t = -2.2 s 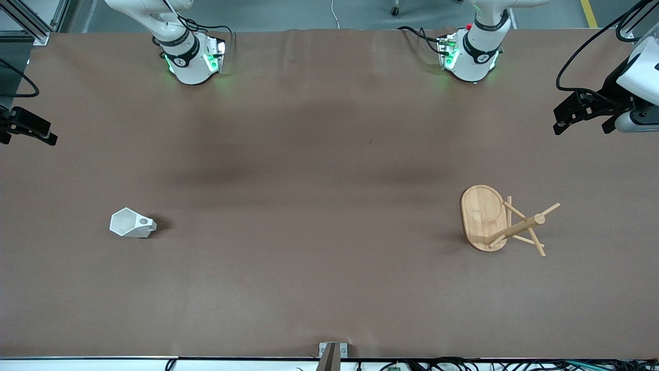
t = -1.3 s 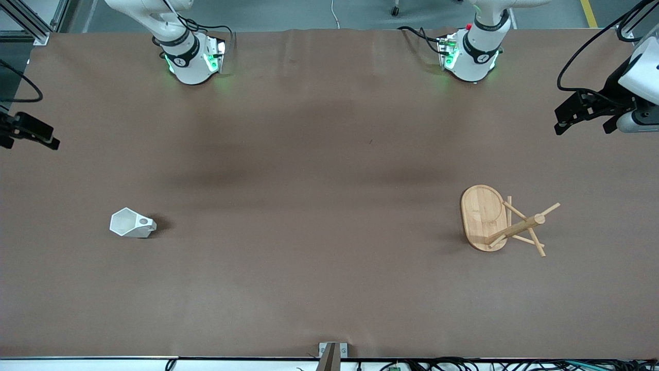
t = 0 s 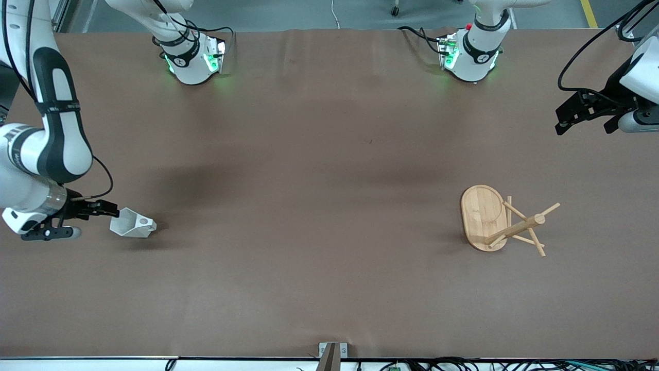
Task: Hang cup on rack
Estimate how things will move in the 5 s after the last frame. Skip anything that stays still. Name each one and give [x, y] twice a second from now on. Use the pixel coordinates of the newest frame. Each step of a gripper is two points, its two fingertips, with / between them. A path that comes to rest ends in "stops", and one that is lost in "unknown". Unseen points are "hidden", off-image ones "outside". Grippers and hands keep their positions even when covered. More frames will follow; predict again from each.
white faceted cup: [132, 223] [132, 223] [134, 223] [146, 218] [161, 211] [218, 201] [282, 189] [315, 169] [325, 145] stops
robot's left gripper: [559, 132]/[604, 130] [559, 132]/[604, 130] [561, 132]/[607, 131] [562, 133]/[607, 132] [561, 134]/[606, 133] [550, 137]/[595, 137] [468, 119]/[511, 130] [390, 104]/[423, 127] [371, 108]/[393, 139] [347, 89]/[365, 120] [341, 88]/[358, 119]
robot's right gripper: [87, 216]/[115, 214] [100, 221]/[124, 218] [120, 223]/[125, 222] [113, 226]/[114, 226] [137, 213]/[138, 212] [222, 196]/[223, 196] [283, 188]/[284, 187] [316, 171]/[317, 171] [316, 148]/[316, 148] stops

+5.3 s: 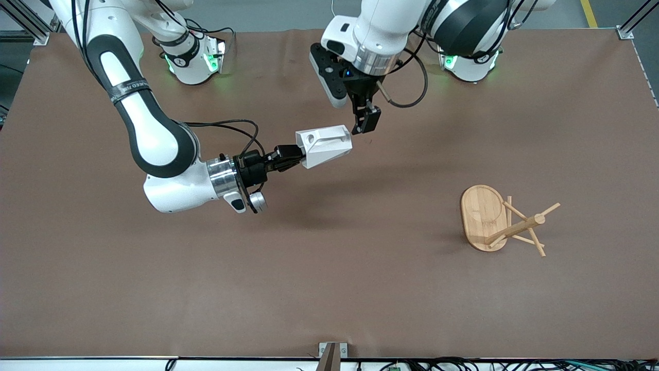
white faceted cup: [323, 145] [324, 143] [326, 137] [325, 135] [326, 136] [333, 144] [350, 157] [371, 170] [403, 181] [436, 193] [457, 197]
robot's left gripper: [339, 100]/[355, 131] [342, 108]/[355, 140] [340, 112]/[353, 144] [339, 117]/[351, 146] [339, 120]/[348, 143] [346, 127]/[358, 149] [355, 132]/[374, 151] [369, 145]/[392, 160] [398, 164]/[423, 177] [430, 179]/[457, 189] [445, 174]/[471, 181]
robot's right gripper: [317, 148]/[317, 148] [318, 147]/[319, 146] [321, 138]/[321, 138] [321, 137]/[321, 137] [320, 139]/[320, 138] [310, 148]/[311, 138] [262, 168]/[271, 158] [170, 173]/[192, 164] [74, 167]/[108, 163] [11, 154]/[55, 152] [2, 138]/[47, 136]

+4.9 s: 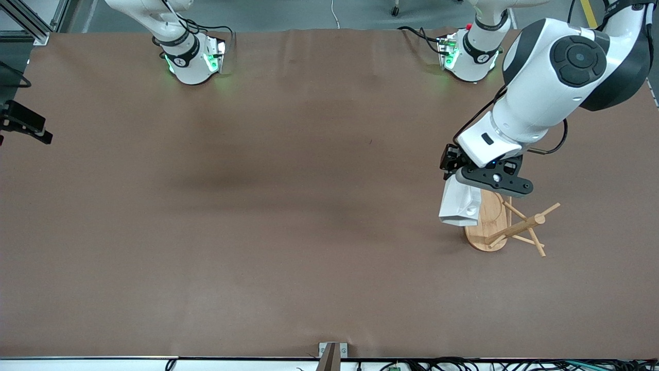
white faceted cup: [460, 201] [457, 191] [463, 192] [470, 194] [481, 197] [489, 200] [494, 205] [500, 214] [505, 225] stops
robot's left gripper: [446, 177]/[473, 184] [443, 169]/[468, 175] [462, 174]/[486, 181] [458, 174]/[480, 182] [475, 176]/[497, 185] [483, 179]/[505, 189] [490, 182]/[512, 192] [495, 186]/[517, 196] [495, 187]/[527, 200] [506, 182]/[542, 192] [529, 160]/[571, 166]
robot's right gripper: [4, 142]/[49, 140] [6, 136]/[52, 134] [11, 136]/[55, 134] stops

